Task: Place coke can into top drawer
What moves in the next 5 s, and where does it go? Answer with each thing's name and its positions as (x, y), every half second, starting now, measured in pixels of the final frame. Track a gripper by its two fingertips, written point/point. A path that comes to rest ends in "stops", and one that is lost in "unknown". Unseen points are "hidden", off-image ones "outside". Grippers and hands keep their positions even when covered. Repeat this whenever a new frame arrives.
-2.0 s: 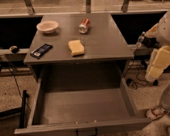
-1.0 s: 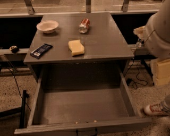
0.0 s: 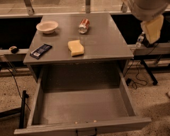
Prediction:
red coke can: (84, 26) (84, 26) (84, 26) (84, 26) (84, 26) (84, 26) (84, 26) (84, 26) (84, 26) (86, 25) (87, 23)
robot gripper with yellow fingers: (122, 1)/(151, 42) (124, 1)/(148, 29) (121, 0)/(146, 24) (105, 2)/(132, 22) (88, 4)/(118, 20) (77, 5)/(108, 18) (78, 5)/(108, 17) (75, 12)/(102, 22) (74, 19)/(97, 27) (78, 24)/(93, 27) (81, 23)/(92, 26)

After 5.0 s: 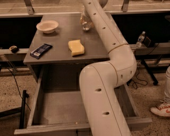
red coke can: (87, 23) (96, 16) (105, 9) (114, 3) (125, 0) (120, 1) (110, 11) (108, 45) (102, 61) (95, 67) (85, 75)
robot gripper with yellow fingers: (81, 23)/(92, 26) (90, 15)/(101, 19) (100, 7)/(110, 12) (109, 1)/(119, 7) (120, 0)/(128, 3) (115, 0)/(124, 5) (105, 5)/(115, 18) (102, 40)/(113, 50) (96, 57)/(108, 65) (88, 64)/(100, 71) (79, 73)/(90, 79)

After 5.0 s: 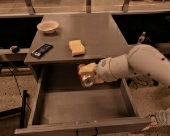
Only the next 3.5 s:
red coke can: (85, 75) (78, 80) (75, 85) (75, 90) (79, 95) (82, 98) (83, 100) (76, 111)
robot gripper with yellow fingers: (79, 73)/(90, 79) (73, 78)/(83, 84) (69, 83)/(79, 89) (69, 89)/(79, 94) (74, 93)/(83, 99) (78, 96)/(87, 103) (78, 96)/(88, 104) (76, 90)/(95, 108)

